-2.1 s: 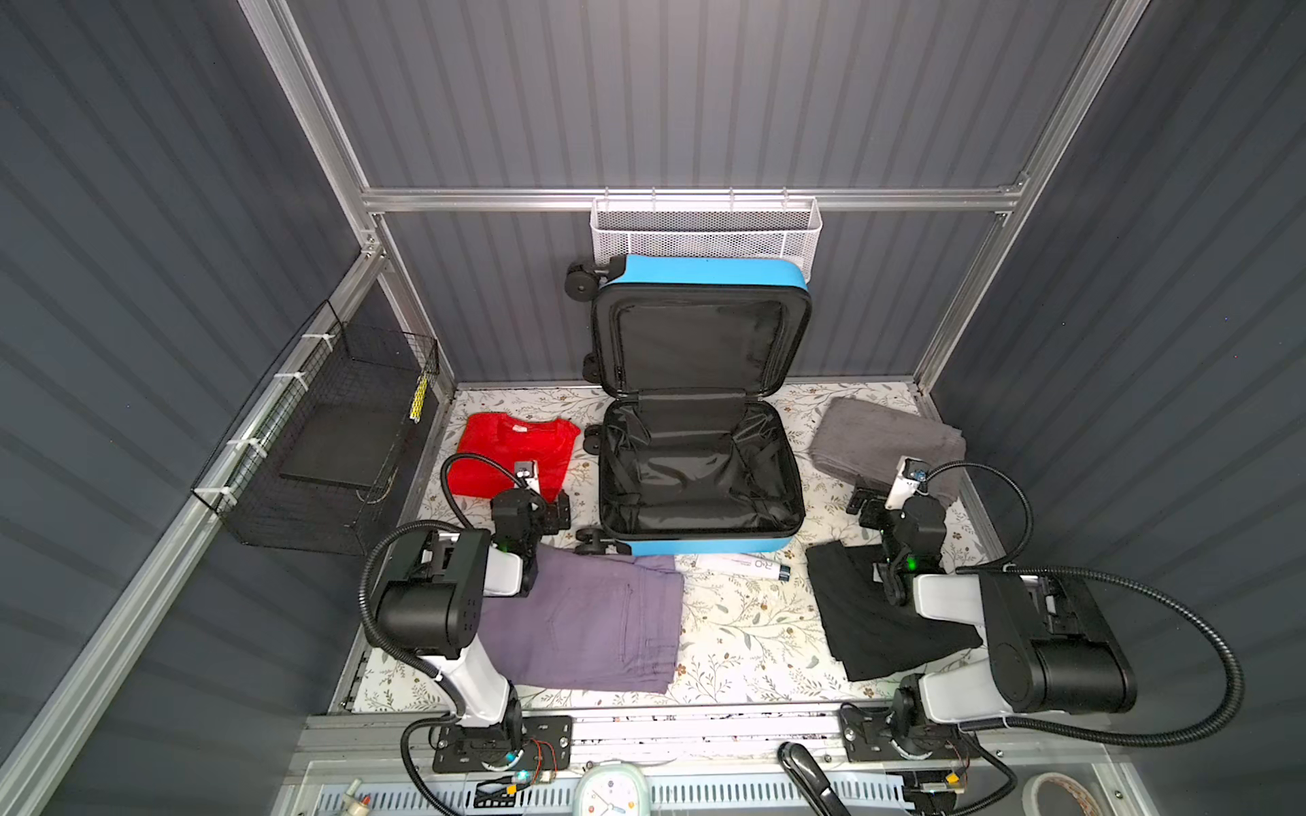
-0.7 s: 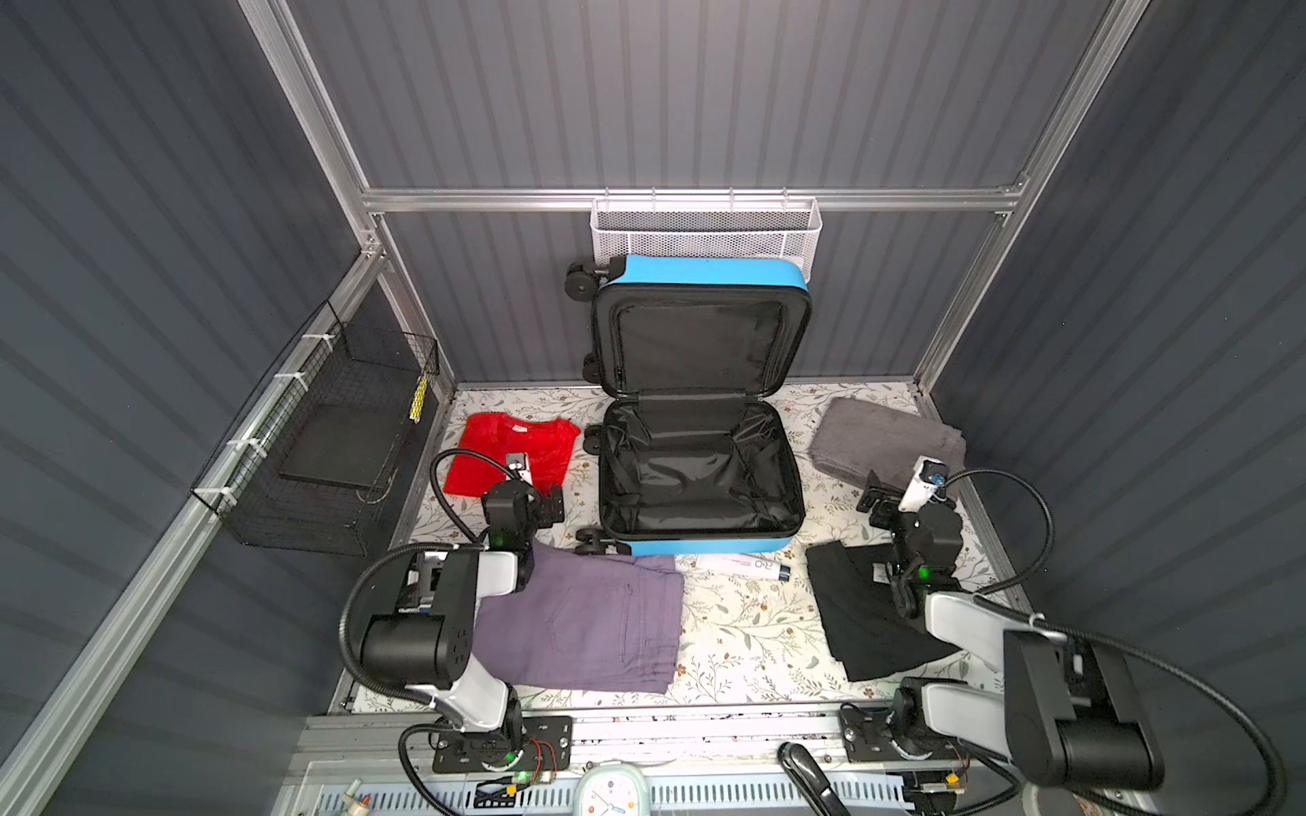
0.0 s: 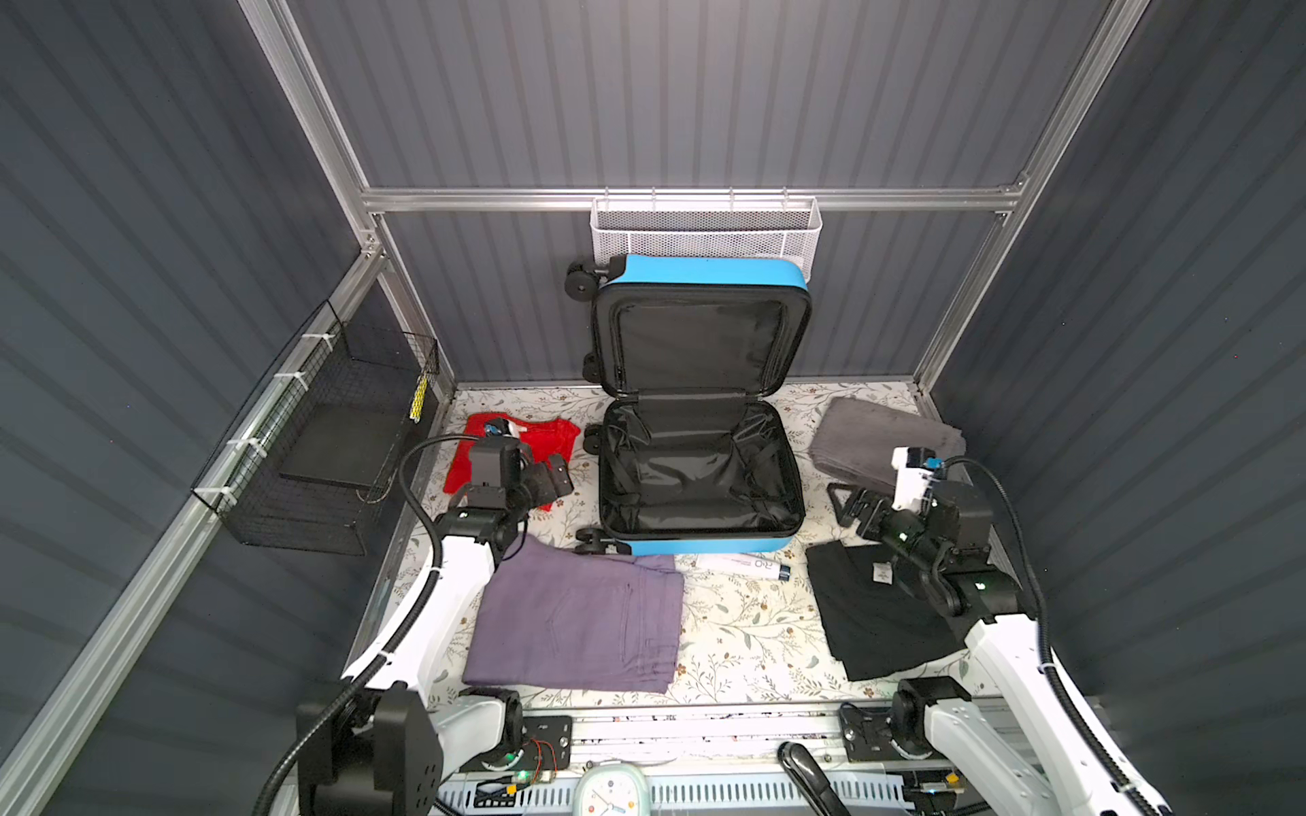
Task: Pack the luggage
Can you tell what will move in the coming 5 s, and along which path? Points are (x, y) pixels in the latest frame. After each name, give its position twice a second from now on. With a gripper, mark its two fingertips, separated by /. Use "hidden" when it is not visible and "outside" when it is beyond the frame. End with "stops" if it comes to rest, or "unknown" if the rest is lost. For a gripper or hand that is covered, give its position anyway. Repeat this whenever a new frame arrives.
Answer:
white toiletry tube: (733, 565) (733, 565) (733, 565) (733, 565) (735, 569) (736, 576) (737, 589) (746, 592) (733, 571) (727, 572) (751, 647)
robot's left gripper: (515, 481)/(565, 464) (576, 503)/(622, 491) (599, 512)/(646, 502) (600, 511)/(647, 502) (600, 511)/(647, 501) (601, 509)/(648, 499) (604, 507)/(651, 496) (630, 492)/(675, 481) (666, 506)/(705, 496) (692, 495)/(716, 487) (678, 483)/(716, 475)
robot's right gripper: (831, 486)/(868, 496) (774, 574)/(809, 575) (755, 565)/(791, 563) (739, 587)/(773, 579) (739, 599)/(773, 585) (729, 598)/(751, 585) (741, 615)/(754, 608) (756, 615)/(769, 608) (735, 562)/(749, 553) (724, 503)/(735, 499) (723, 524)/(748, 514)

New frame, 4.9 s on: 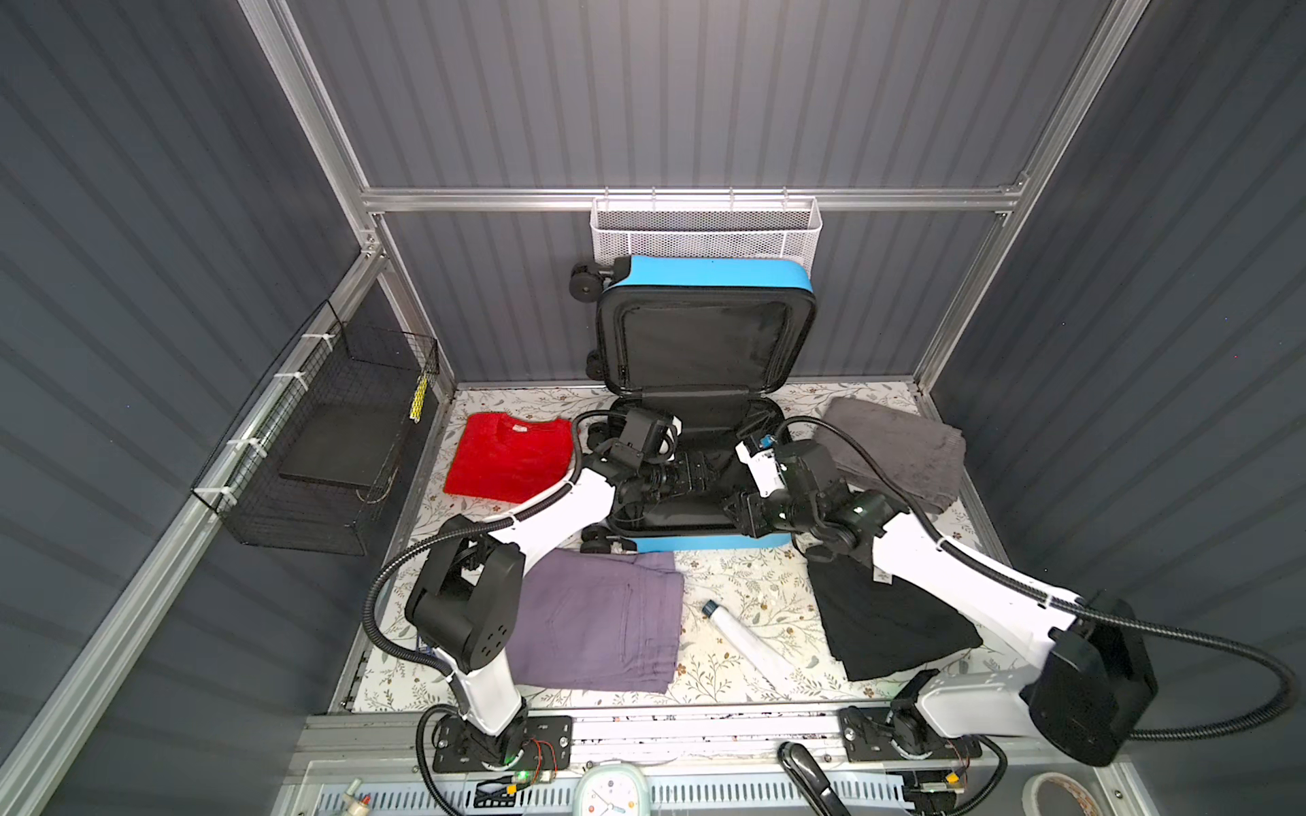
white toiletry tube: (751, 647) (751, 647) (751, 647) (751, 647) (749, 633) (748, 571) (741, 530) (728, 500) (720, 485) (711, 473) (705, 472)
robot's left gripper: (684, 484)/(718, 476) (657, 476)/(701, 467) (609, 482)/(652, 466) (610, 483)/(653, 467) (613, 484)/(655, 467) (629, 511)/(666, 506) (695, 539)/(725, 555) (728, 517)/(744, 526) (718, 487)/(727, 490) (705, 472)/(715, 473) (693, 469)/(716, 471)
robot's right gripper: (721, 507)/(742, 500) (721, 630)/(754, 610) (705, 631)/(737, 609) (702, 626)/(723, 608) (707, 610)/(719, 600) (729, 523)/(743, 518) (727, 479)/(740, 479) (720, 458)/(731, 460) (715, 434)/(725, 438) stops

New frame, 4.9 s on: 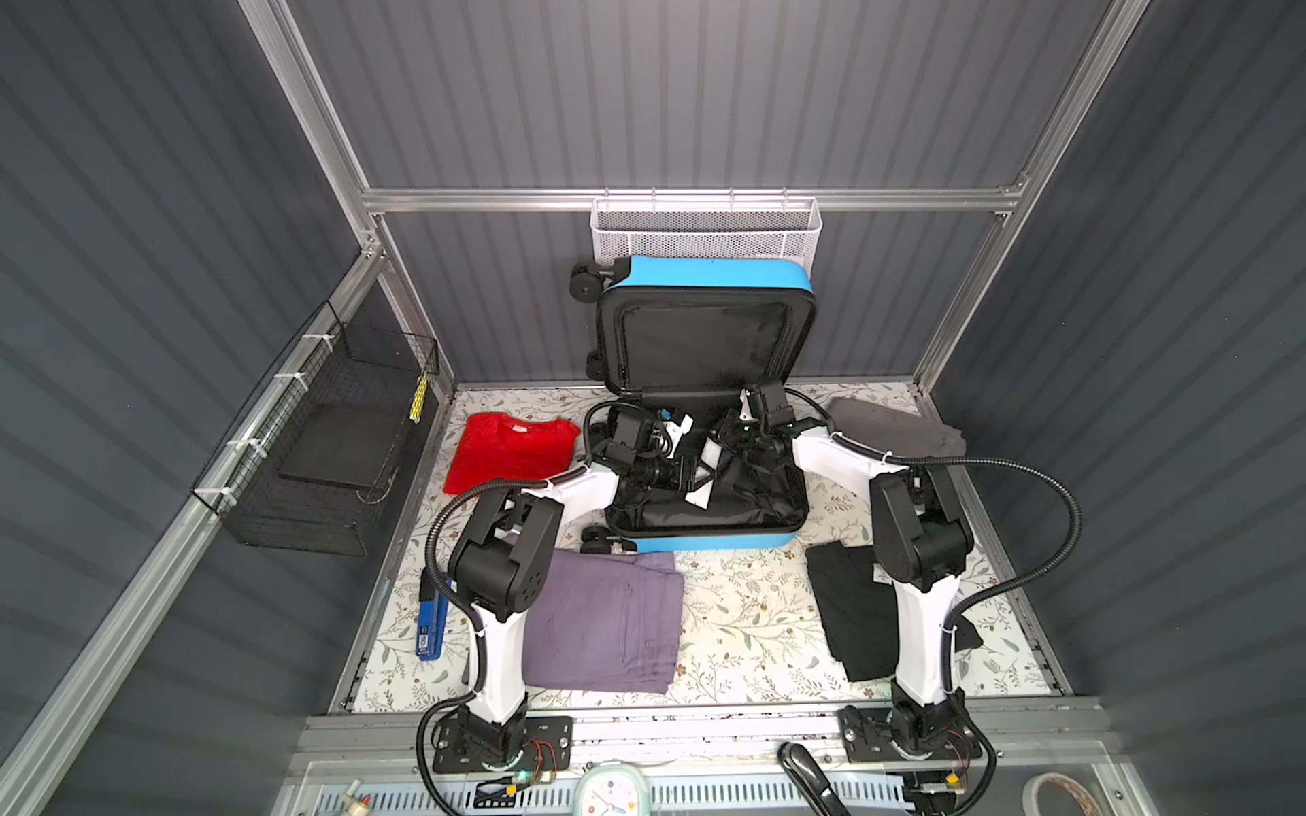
folded purple pants: (578, 618) (578, 618) (578, 618) (578, 618) (578, 618) (578, 618) (589, 620) (653, 626) (661, 626) (663, 626) (662, 608)
robot's left gripper: (695, 471)/(715, 474) (685, 466)/(712, 469) (679, 456)/(709, 460) (615, 453)/(662, 455) (558, 473)/(610, 466) (540, 481)/(593, 472) (543, 495)/(595, 486) (547, 539)/(596, 527) (550, 618)/(592, 597) (568, 625)/(592, 610) (588, 578)/(590, 577)
robot's right gripper: (706, 431)/(717, 438) (701, 438)/(721, 451) (709, 427)/(732, 439) (700, 480)/(730, 484) (671, 606)/(703, 606) (654, 621)/(684, 624) (666, 621)/(669, 622) (734, 612)/(737, 614) stops

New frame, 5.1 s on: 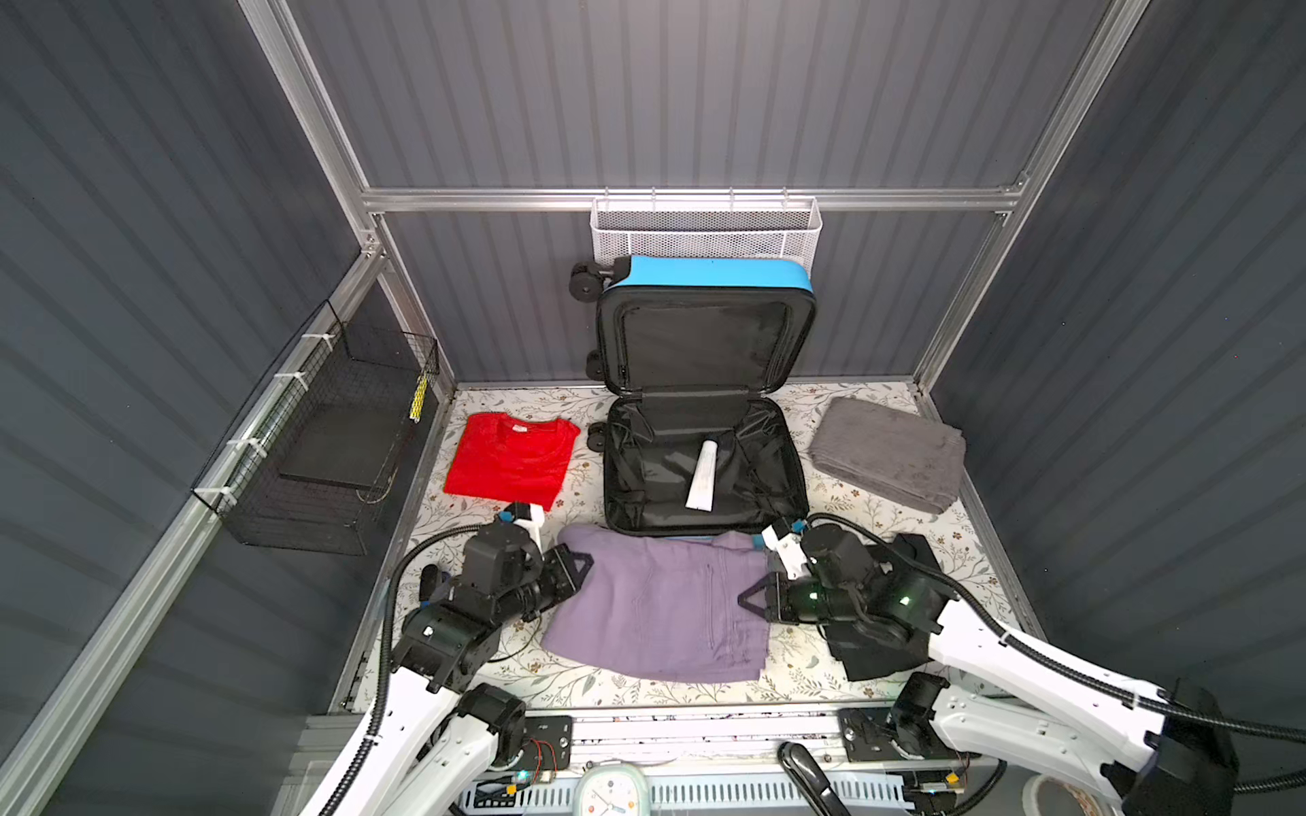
folded purple pants: (661, 604) (683, 521) (705, 463) (700, 461) (702, 463) (702, 465) (698, 465) stops
robot's left gripper: (587, 562)/(589, 560) (611, 476)/(613, 474) (647, 431)/(649, 431) (633, 434)/(635, 433) (618, 434)/(654, 422) (634, 388)/(678, 381) (638, 435)/(680, 429) (624, 443)/(666, 435) (632, 409)/(676, 401) (627, 436)/(670, 429) (626, 480)/(669, 473)
robot's right gripper: (742, 600)/(745, 601) (764, 509)/(768, 510) (770, 445)/(773, 447) (759, 450)/(762, 452) (756, 428)/(779, 439) (757, 416)/(780, 426) (744, 444)/(766, 454) (729, 437)/(752, 446) (745, 406)/(769, 414) (735, 463)/(760, 470) (736, 484)/(761, 491)

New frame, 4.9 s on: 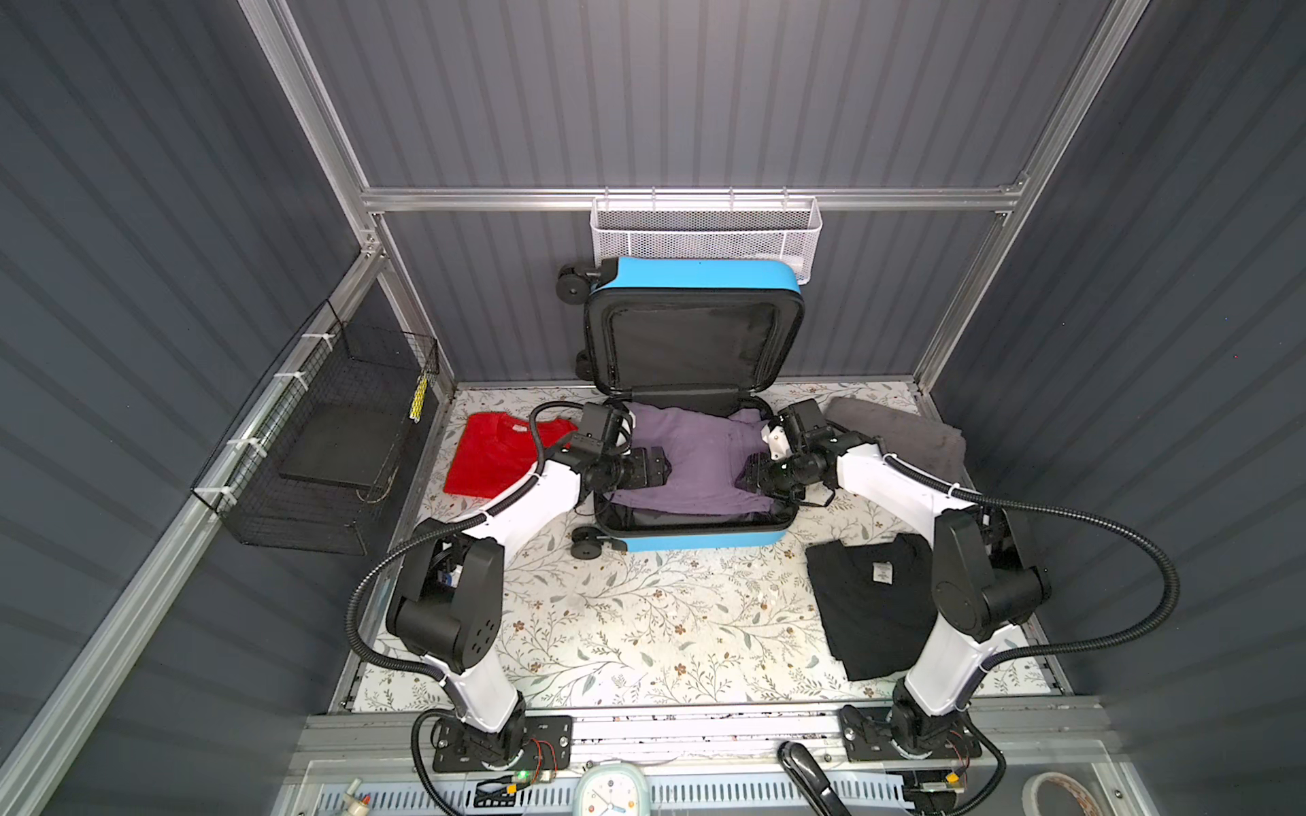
folded black t-shirt: (888, 606) (888, 606) (888, 606) (888, 606) (889, 606) (892, 606) (904, 606) (843, 612) (807, 610) (770, 608) (765, 608)
robot's left gripper: (626, 475)/(669, 469) (627, 487)/(671, 480) (695, 494)/(741, 495) (777, 589)/(825, 603) (797, 597)/(835, 605) (823, 599)/(857, 605) (847, 602)/(849, 602) (785, 599)/(787, 600) (708, 601)/(710, 601) stops
robot's right gripper: (736, 484)/(761, 491) (742, 481)/(769, 490) (810, 456)/(845, 476) (876, 499)/(914, 541) (874, 537)/(896, 580) (871, 543)/(892, 586) (870, 542)/(891, 584) (850, 515)/(871, 544) (828, 541)/(854, 564) (798, 577)/(824, 595) (804, 583)/(806, 584)

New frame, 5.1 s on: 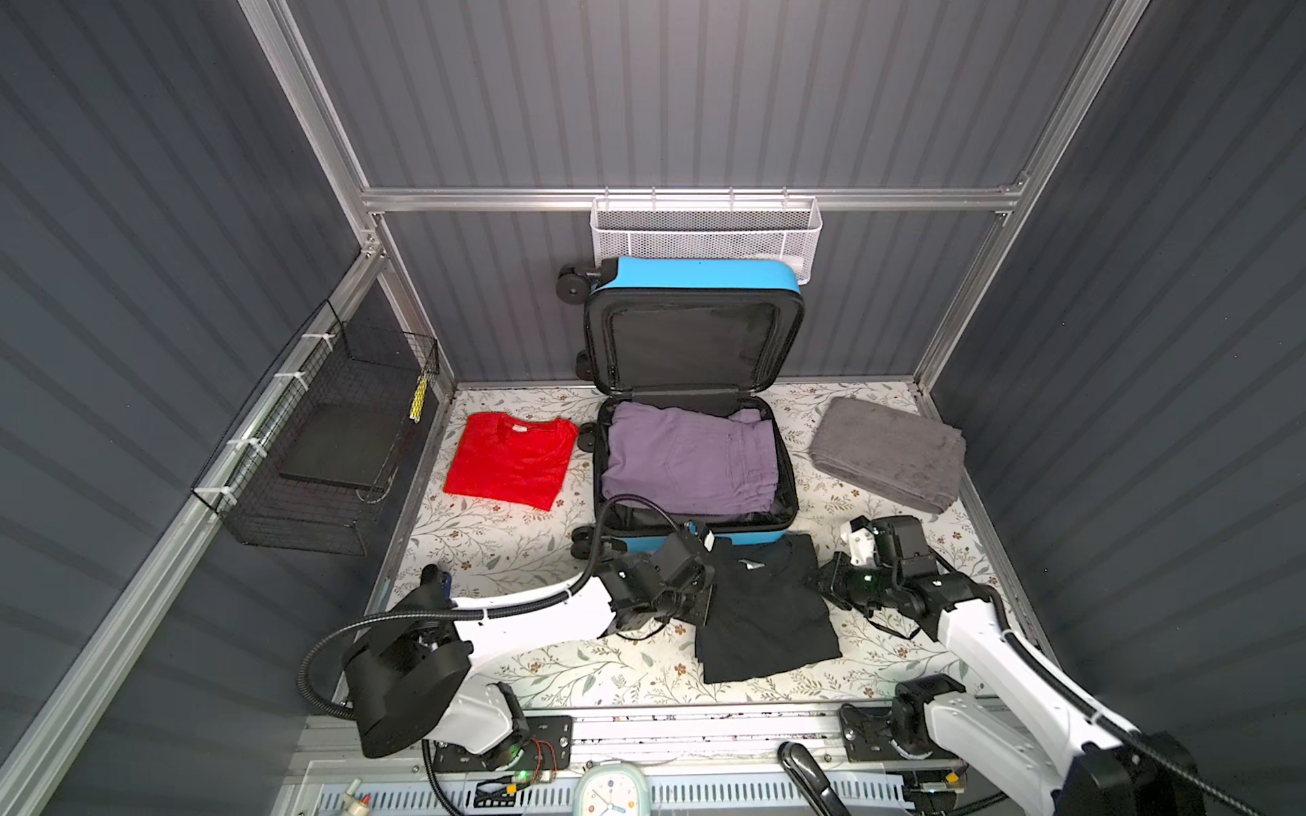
folded black t-shirt: (765, 608) (776, 577) (733, 492) (706, 446) stops
robot's left gripper: (708, 599)/(710, 599) (719, 563)/(721, 564) (671, 455)/(674, 455) (645, 433)/(647, 433) (634, 442)/(651, 442) (615, 420)/(660, 418) (644, 482)/(685, 478) (644, 467)/(686, 462) (649, 423)/(689, 420) (644, 414)/(686, 411) (576, 447)/(624, 433)
robot's right gripper: (806, 581)/(808, 582) (824, 556)/(826, 557) (794, 453)/(796, 455) (753, 433)/(754, 434) (747, 441)/(750, 444) (757, 412)/(771, 423) (733, 482)/(741, 488) (733, 466)/(748, 478) (742, 451)/(759, 466) (741, 457)/(761, 474) (762, 416)/(794, 441)

